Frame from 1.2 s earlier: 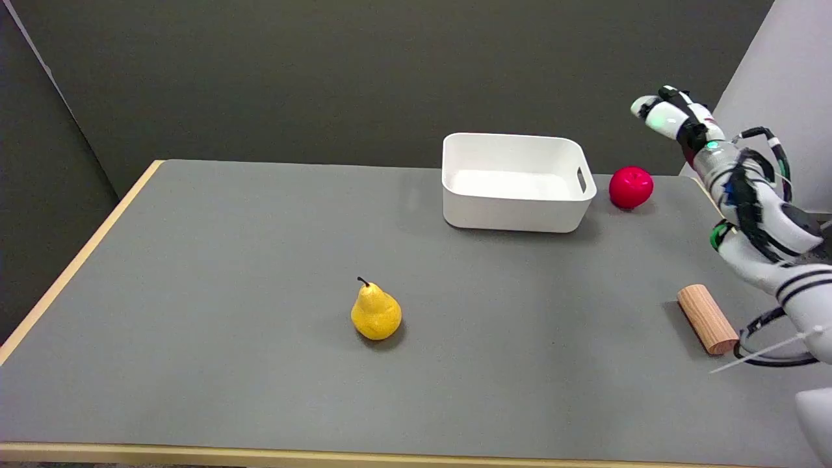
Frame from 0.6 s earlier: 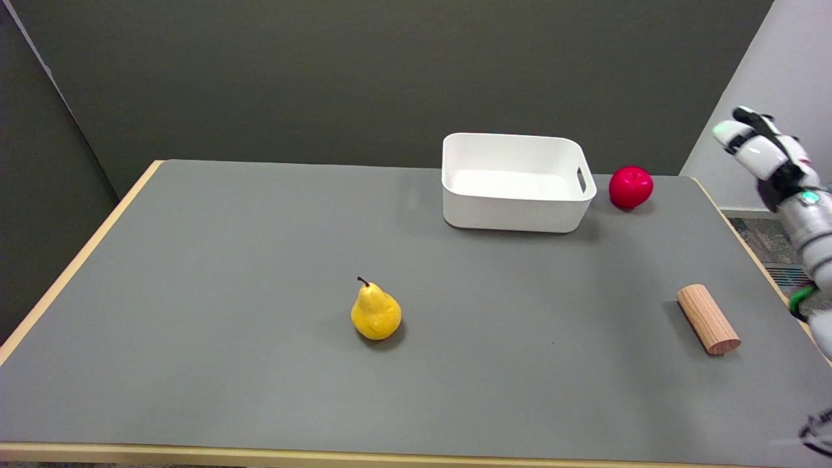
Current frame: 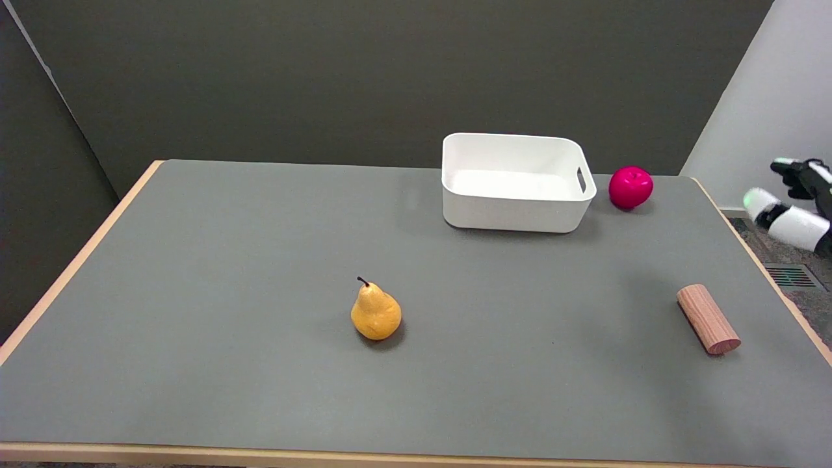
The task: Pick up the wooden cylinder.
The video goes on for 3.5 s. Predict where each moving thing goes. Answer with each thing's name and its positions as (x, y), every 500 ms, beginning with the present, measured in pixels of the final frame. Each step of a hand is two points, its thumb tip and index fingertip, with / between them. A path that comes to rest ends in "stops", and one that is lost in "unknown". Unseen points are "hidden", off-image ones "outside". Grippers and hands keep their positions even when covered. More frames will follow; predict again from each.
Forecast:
white five-fingered robot hand: (747, 196)/(774, 166) (718, 247)/(751, 214) (688, 298)/(728, 262) (675, 320)/(719, 284) (674, 323)/(718, 289) (674, 326)/(716, 293) (677, 326)/(709, 289) (680, 320)/(710, 281)

